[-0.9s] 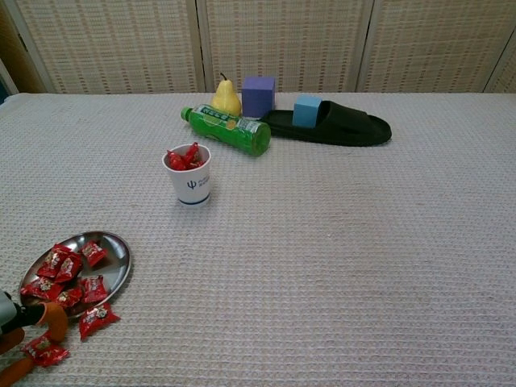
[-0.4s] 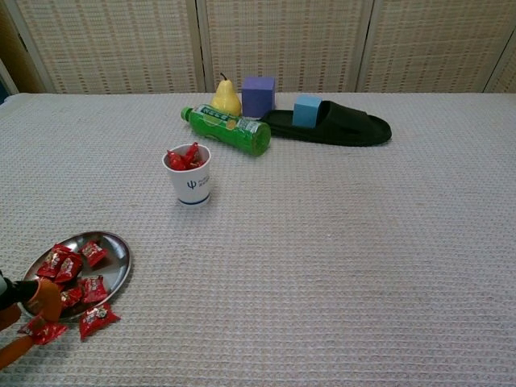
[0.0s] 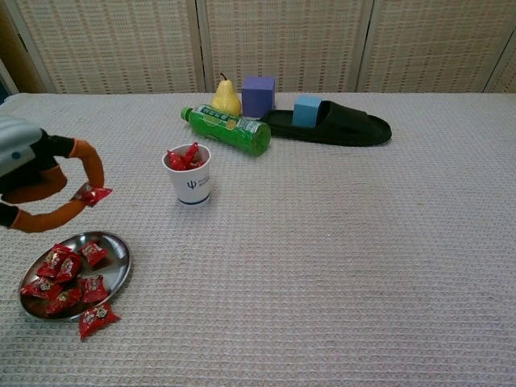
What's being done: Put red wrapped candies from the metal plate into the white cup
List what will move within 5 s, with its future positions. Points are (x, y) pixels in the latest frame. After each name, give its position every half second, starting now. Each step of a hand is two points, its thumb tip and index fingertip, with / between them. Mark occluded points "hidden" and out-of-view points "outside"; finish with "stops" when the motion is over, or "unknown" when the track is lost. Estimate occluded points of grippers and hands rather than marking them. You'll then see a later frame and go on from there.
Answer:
red wrapped candy: (91, 194) (175, 127) (177, 150) (179, 162) stops
red wrapped candy: (97, 320) (97, 320) (97, 320) (97, 320) (97, 320) (97, 320) (97, 320) (97, 320) (90, 323) (85, 299) (115, 222)
robot hand with orange fingertips: (81, 204)/(97, 185) (169, 134)/(179, 121) (170, 155)/(182, 143) (176, 164)/(197, 141) (172, 159)/(200, 126) (94, 244)/(130, 208) (49, 328)/(100, 282) (65, 341)/(111, 301) (75, 338)/(104, 312) (78, 312)/(99, 292) (108, 233)/(126, 214)

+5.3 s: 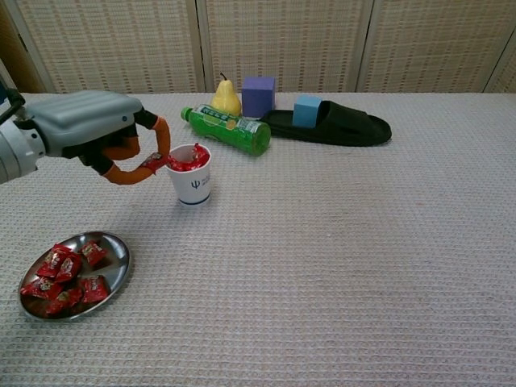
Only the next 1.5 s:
red wrapped candy: (155, 162) (180, 148) (183, 154) (183, 157)
robot hand with orange fingertips: (149, 170)/(164, 155) (173, 155)/(185, 139) (173, 156)/(196, 129) outside

